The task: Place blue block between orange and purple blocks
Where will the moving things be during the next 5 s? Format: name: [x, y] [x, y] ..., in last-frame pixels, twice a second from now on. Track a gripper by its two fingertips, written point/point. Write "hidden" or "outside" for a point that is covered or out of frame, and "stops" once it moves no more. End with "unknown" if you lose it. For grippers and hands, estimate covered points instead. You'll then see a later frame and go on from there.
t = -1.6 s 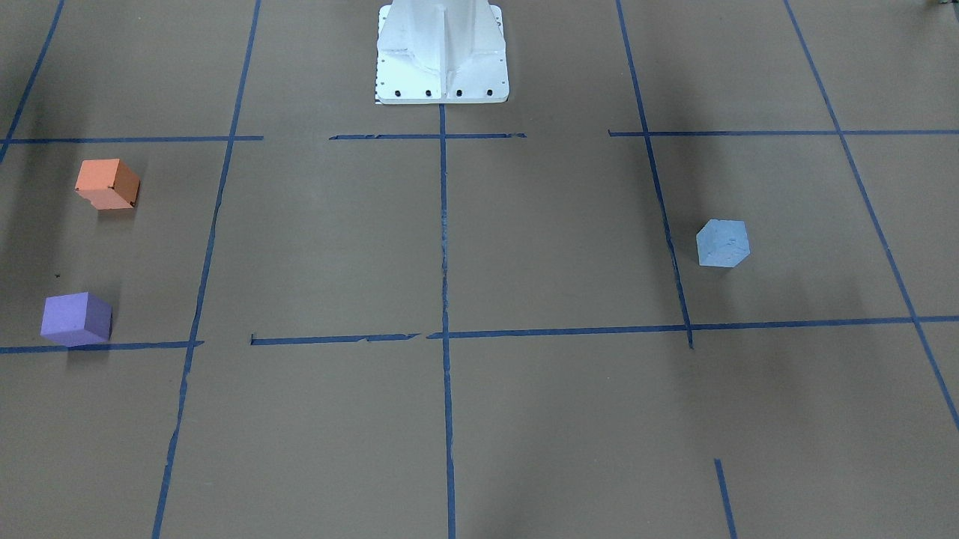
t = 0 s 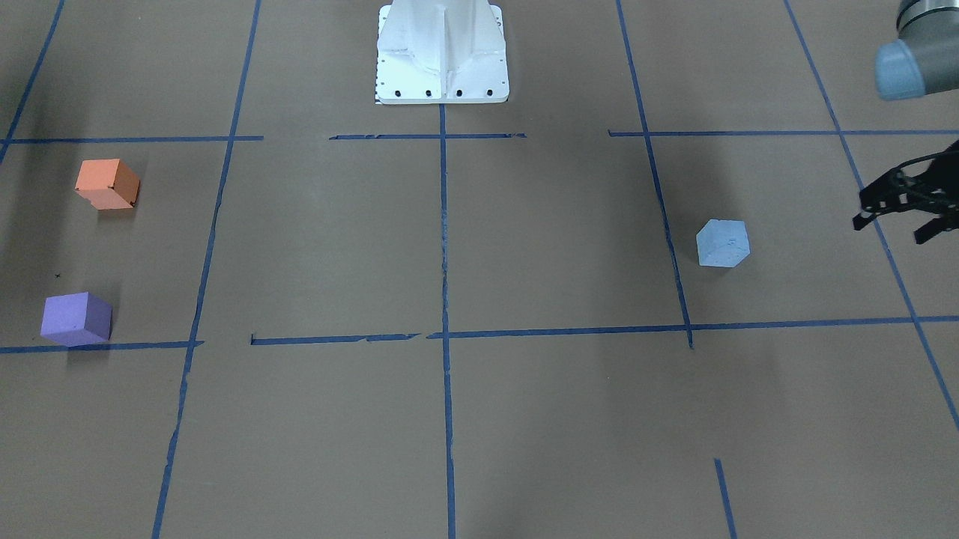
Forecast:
light blue block: [722, 243] [722, 243] [722, 243] [703, 246] [660, 255] [614, 261] [560, 256] [506, 250] [457, 246] stops
robot's left gripper: [913, 249]/[856, 235] [785, 253]/[735, 246] [741, 253]/[694, 249] [739, 257]/[692, 255] [713, 261]/[682, 259] [607, 269]/[575, 268] [487, 262]/[455, 261] [472, 250]/[431, 248] [518, 244]/[464, 244] [666, 247]/[608, 239] [887, 255]/[823, 239]
robot's right gripper: outside outside outside outside outside outside outside outside outside outside [162, 210]/[99, 217]

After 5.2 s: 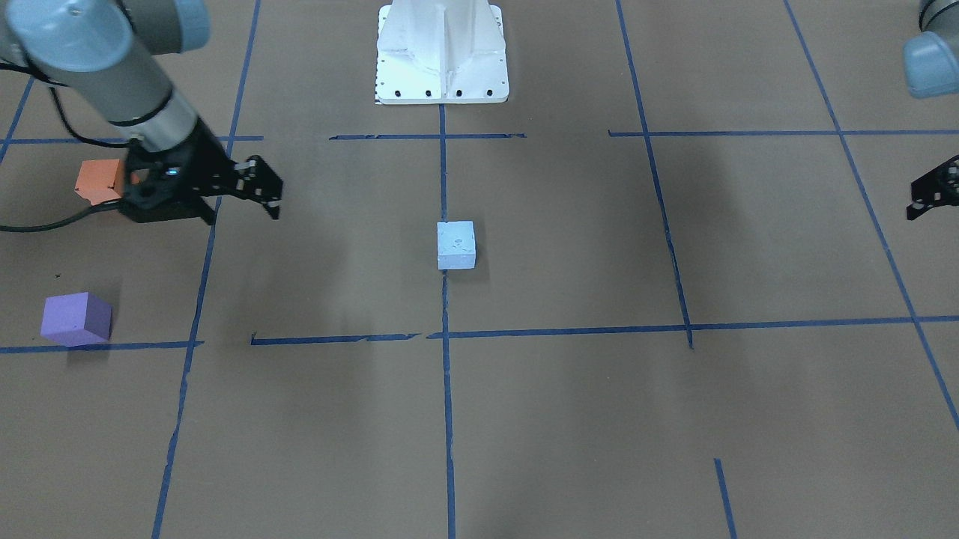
light blue block: [457, 246] [457, 246] [457, 246] [457, 246] [457, 246] [457, 246] [449, 252] [349, 246] [224, 238] [100, 229] [95, 240]
robot's left gripper: outside/[908, 224] outside stops
robot's right gripper: [273, 216]/[213, 222] [401, 209]/[345, 209] [469, 225]/[414, 221] [475, 232]/[422, 229] [475, 240]/[424, 238] [478, 250]/[429, 249] [469, 255]/[437, 254] [366, 255]/[330, 256] [181, 236]/[141, 241] [116, 230]/[78, 234] [114, 255]/[80, 257]

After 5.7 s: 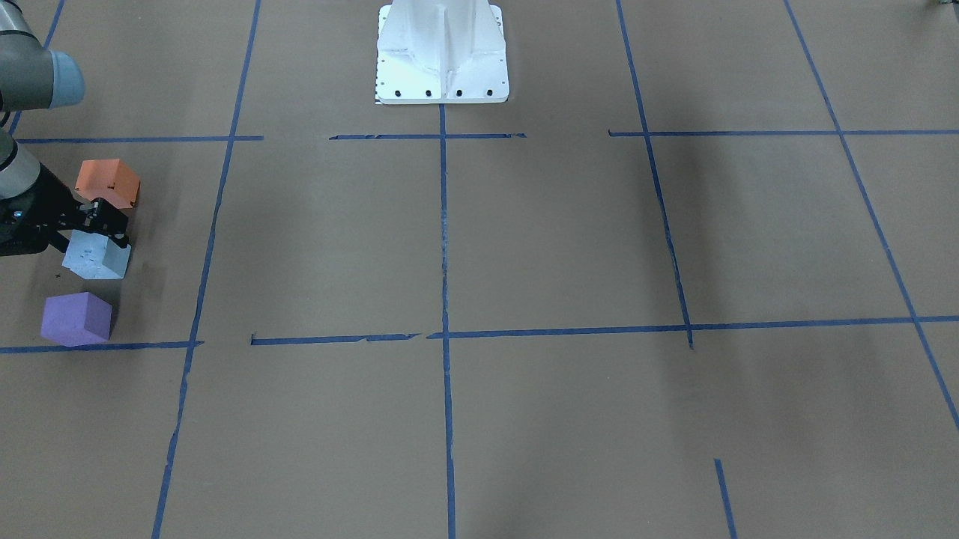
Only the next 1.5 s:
robot's right gripper: [121, 246]/[67, 250] [42, 223]/outside outside outside

